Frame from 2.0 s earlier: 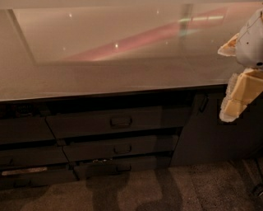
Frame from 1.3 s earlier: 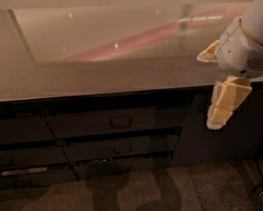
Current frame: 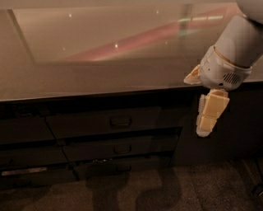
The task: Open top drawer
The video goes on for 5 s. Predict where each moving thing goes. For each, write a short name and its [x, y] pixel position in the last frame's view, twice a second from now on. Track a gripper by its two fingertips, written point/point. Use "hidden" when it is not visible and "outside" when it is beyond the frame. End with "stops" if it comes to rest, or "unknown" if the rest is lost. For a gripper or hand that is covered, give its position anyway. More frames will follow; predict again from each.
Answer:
robot gripper with yellow fingers: [185, 82]/[201, 135] [181, 81]/[200, 139] [177, 79]/[199, 143] [174, 79]/[199, 145] [162, 80]/[188, 143] [150, 82]/[178, 142] [150, 90]/[178, 146] [149, 99]/[179, 150] [149, 102]/[180, 151] [148, 102]/[179, 153] [147, 101]/[179, 154]

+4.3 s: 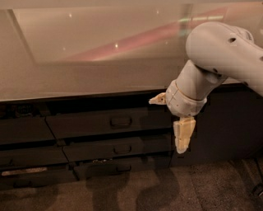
robot gripper with yellow fingers: [149, 102]/[180, 152] [147, 101]/[178, 154] [148, 102]/[179, 153] [151, 105]/[181, 152] [153, 108]/[182, 153] [153, 110]/[182, 154] [152, 109]/[181, 156] [153, 109]/[180, 156] [155, 108]/[176, 157] [156, 108]/[176, 155] [158, 108]/[177, 153]

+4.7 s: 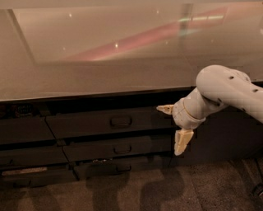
robot gripper with yellow fingers: [157, 108]/[176, 155] [159, 109]/[178, 152] [160, 107]/[178, 149] [161, 104]/[179, 144] [161, 103]/[179, 143] [160, 103]/[177, 142] [161, 104]/[177, 143] [162, 104]/[175, 141] [162, 104]/[169, 133] [161, 108]/[166, 123] [161, 108]/[165, 122]

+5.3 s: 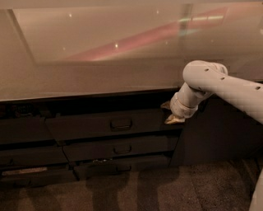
dark gray top drawer: [118, 124] [118, 126] [118, 127] [118, 128] [119, 129] [119, 130] [119, 131] stops
robot gripper with yellow fingers: [161, 106]/[166, 123] [162, 110]/[166, 123] [163, 113]/[167, 123] [164, 116]/[167, 124] [164, 117]/[167, 125] [164, 119]/[167, 126] [164, 121]/[167, 127] [164, 121]/[167, 128] [164, 125]/[166, 131] [163, 131]/[166, 135] [164, 131]/[167, 135]

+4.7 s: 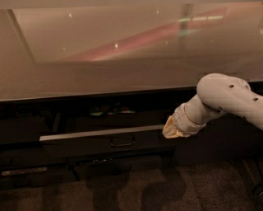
dark gray top drawer: [119, 133] [119, 133] [119, 133] [119, 133] [119, 133] [119, 133] [119, 133] [120, 134] [119, 136] [120, 138] [121, 142]
robot gripper with yellow fingers: [163, 133]/[166, 137] [165, 129]/[167, 133] [167, 126]/[169, 130] [168, 124]/[170, 128] [169, 116]/[171, 119] [168, 117]/[170, 120] [168, 119]/[170, 122] [168, 121]/[170, 124] [167, 124]/[169, 127] [165, 128]/[167, 131] [165, 134]/[167, 137]

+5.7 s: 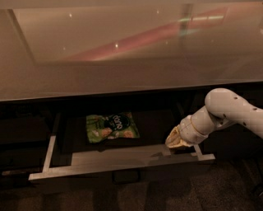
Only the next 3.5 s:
dark gray top drawer: [122, 148] [122, 153] [123, 158] [123, 158] [123, 158] [125, 166] [125, 168] [125, 168]
robot gripper with yellow fingers: [166, 143]/[168, 147] [160, 154]/[163, 158] [155, 164]/[158, 169] [155, 164]/[158, 169] [155, 164]/[158, 169] [152, 149]/[168, 185] [151, 143]/[172, 191] [150, 140]/[171, 189]

